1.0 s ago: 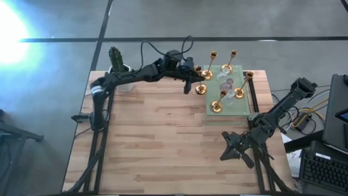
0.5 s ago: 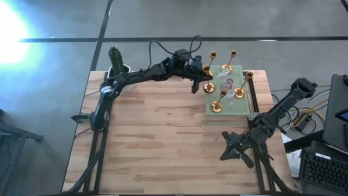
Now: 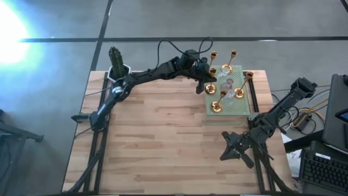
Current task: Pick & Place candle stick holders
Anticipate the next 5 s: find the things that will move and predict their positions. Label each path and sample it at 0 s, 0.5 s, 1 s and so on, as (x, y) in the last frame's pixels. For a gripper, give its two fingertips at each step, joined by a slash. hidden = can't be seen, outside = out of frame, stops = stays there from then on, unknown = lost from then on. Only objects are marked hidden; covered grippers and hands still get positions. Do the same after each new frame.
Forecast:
robot's left gripper: (215, 79)/(215, 80) (215, 77)/(215, 80) (214, 75)/(214, 81) (201, 69)/(202, 78) (172, 85)/(172, 94) (151, 101)/(151, 110) (149, 108)/(149, 116) stops
robot's right gripper: (221, 160)/(221, 160) (221, 160)/(221, 160) (221, 160)/(221, 160) (221, 160)/(221, 160) (221, 160)/(221, 160) (221, 160)/(221, 160) (221, 160)/(221, 160) (221, 160)/(221, 160) (221, 160)/(221, 160) (220, 159)/(220, 159) (227, 154)/(227, 154)

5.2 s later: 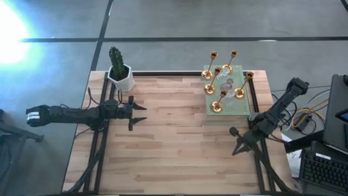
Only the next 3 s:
robot's right gripper: (232, 155)/(232, 155) (242, 157)/(242, 157) (243, 154)/(243, 154) stops

